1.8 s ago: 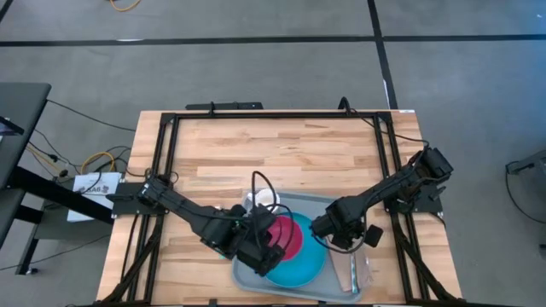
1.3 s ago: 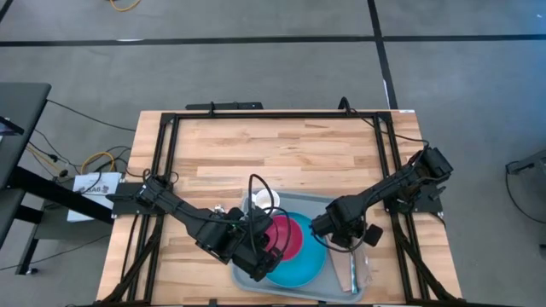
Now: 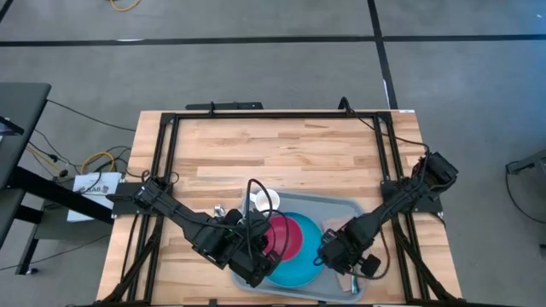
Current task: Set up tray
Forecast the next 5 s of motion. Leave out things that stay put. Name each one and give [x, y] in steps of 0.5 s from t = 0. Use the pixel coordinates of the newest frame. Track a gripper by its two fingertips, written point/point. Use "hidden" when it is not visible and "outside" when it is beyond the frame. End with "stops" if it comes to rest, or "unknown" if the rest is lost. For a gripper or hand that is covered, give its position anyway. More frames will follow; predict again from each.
metal knife: [352, 262] [351, 263] [351, 265] [346, 265] [336, 258] [336, 258] [336, 258] [336, 258] [340, 259] [345, 259] [345, 259]
iridescent fork: [353, 264] [353, 266] [352, 267] [348, 268] [340, 261] [340, 261] [340, 261] [340, 261] [343, 261] [349, 259] [349, 259]
robot's right gripper: [347, 260]/[347, 260] [352, 277]/[352, 277] [349, 278]/[349, 278] [340, 278]/[340, 278] [328, 269]/[328, 269] [338, 264]/[338, 264] [348, 264]/[348, 264] [340, 257]/[340, 257] [343, 259]/[343, 259] [352, 256]/[352, 256] [356, 253]/[356, 253]

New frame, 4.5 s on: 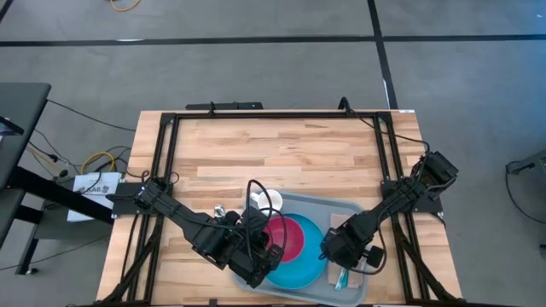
pink napkin: [346, 250] [346, 250] [346, 250] [346, 250] [346, 250] [345, 246] [345, 242] stops
metal knife: [345, 259] [345, 259] [345, 259] hidden hidden [340, 244] stops
iridescent fork: [349, 259] [349, 259] [349, 259] hidden hidden [350, 251] [349, 247] stops
robot's left gripper: [268, 234]/[268, 234] [269, 232]/[269, 232] [269, 232]/[269, 232] [270, 229]/[270, 230] [270, 228]/[270, 228] [270, 228]/[270, 228] [269, 229]/[270, 229] [269, 232]/[269, 233] [251, 239]/[252, 239] [236, 239]/[237, 241] [249, 212]/[250, 213]
robot's right gripper: [352, 256]/[352, 256] [356, 253]/[356, 253] [344, 269]/[344, 269] [341, 286]/[341, 286] [339, 294]/[339, 294] [338, 290]/[338, 290] [340, 282]/[340, 282] [335, 269]/[335, 269] [341, 256]/[339, 255] [337, 230]/[331, 223] [325, 213]/[320, 200]

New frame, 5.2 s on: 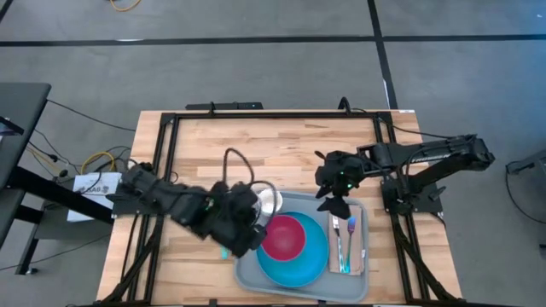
robot's left gripper: [255, 209]/[256, 210] [256, 201]/[258, 204] [249, 197]/[254, 204] [210, 193]/[217, 196] [222, 219]/[228, 220] [215, 209]/[221, 210] [214, 208]/[220, 209] [210, 203]/[216, 205] [212, 204]/[218, 205] [217, 205]/[223, 206] [227, 211]/[227, 211]
robot's right gripper: [318, 210]/[317, 199] [313, 214]/[313, 203] [313, 214]/[313, 204] [315, 212]/[316, 202] [311, 205]/[314, 195] stops

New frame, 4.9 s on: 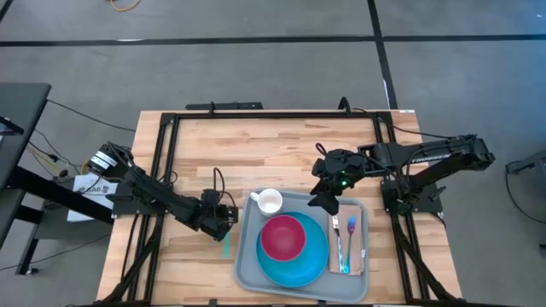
spoon with mint handle: [228, 231] [235, 236] [236, 231] [261, 222] [282, 208] [286, 206] [285, 205] [284, 203] [285, 202] [294, 194] [317, 188]
robot's left gripper: [226, 210]/[228, 210] [231, 214]/[231, 214] [232, 203]/[233, 203] [255, 190]/[255, 190] [281, 173]/[281, 173] [283, 172]/[283, 172] [282, 171]/[282, 171] [282, 171]/[282, 171] [283, 172]/[283, 172] [282, 177]/[287, 183] [266, 175]/[270, 182]
robot's right gripper: [308, 204]/[310, 195] [309, 206]/[310, 196] [301, 211]/[300, 200] [292, 201]/[289, 190] [285, 207]/[281, 195] [278, 205]/[275, 196] [281, 211]/[279, 205] [279, 205]/[278, 201] [279, 204]/[279, 202] [284, 204]/[284, 203] [318, 183]/[318, 182]

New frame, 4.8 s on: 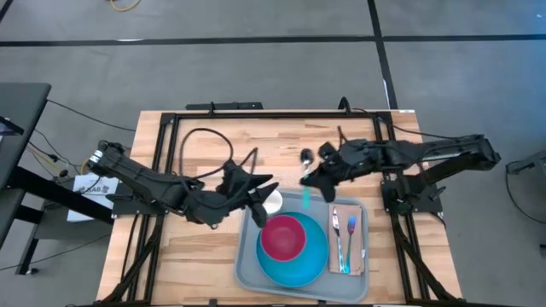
spoon with mint handle: [306, 178] [334, 203] [348, 221] [352, 234] [354, 245] [348, 245] [344, 247] [341, 250] stops
robot's left gripper: [275, 177]/[280, 183] [261, 177]/[265, 185] [258, 179]/[263, 187] [257, 178]/[262, 185] [256, 179]/[261, 186] [256, 179]/[261, 186] [257, 180]/[261, 186] [257, 179]/[262, 186] [257, 181]/[262, 187] [258, 183]/[262, 189] [232, 177]/[236, 184]
robot's right gripper: [297, 185]/[298, 184] [335, 202]/[335, 202] [347, 231]/[348, 231] [353, 245]/[354, 244] [350, 247]/[352, 246] [342, 243]/[344, 242] [341, 248]/[343, 248] [337, 247]/[339, 247] [337, 255]/[339, 254] [336, 253]/[340, 252] [337, 233]/[338, 232]

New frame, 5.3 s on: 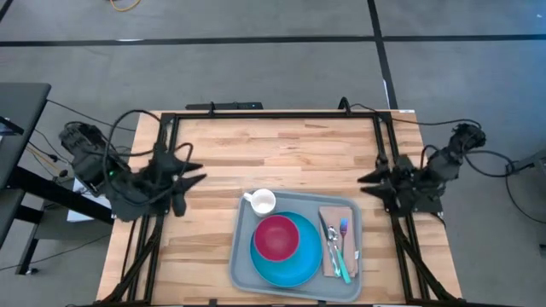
robot's left gripper: [206, 167]/[209, 175] [196, 158]/[201, 163] [194, 161]/[201, 168] [201, 179]/[211, 186] [199, 168]/[208, 177] [183, 153]/[189, 166] [198, 195]/[190, 214] [188, 179]/[180, 198] [201, 188]/[193, 206] [208, 186]/[204, 203] [210, 187]/[208, 203]
robot's right gripper: [359, 192]/[356, 185] [366, 191]/[362, 184] [361, 184]/[358, 177] [346, 172]/[346, 167] [346, 173]/[345, 168] [359, 169]/[357, 163] [362, 169]/[359, 163] [361, 170]/[359, 163] [360, 180]/[357, 173] [357, 187]/[354, 180] [353, 191]/[350, 185]

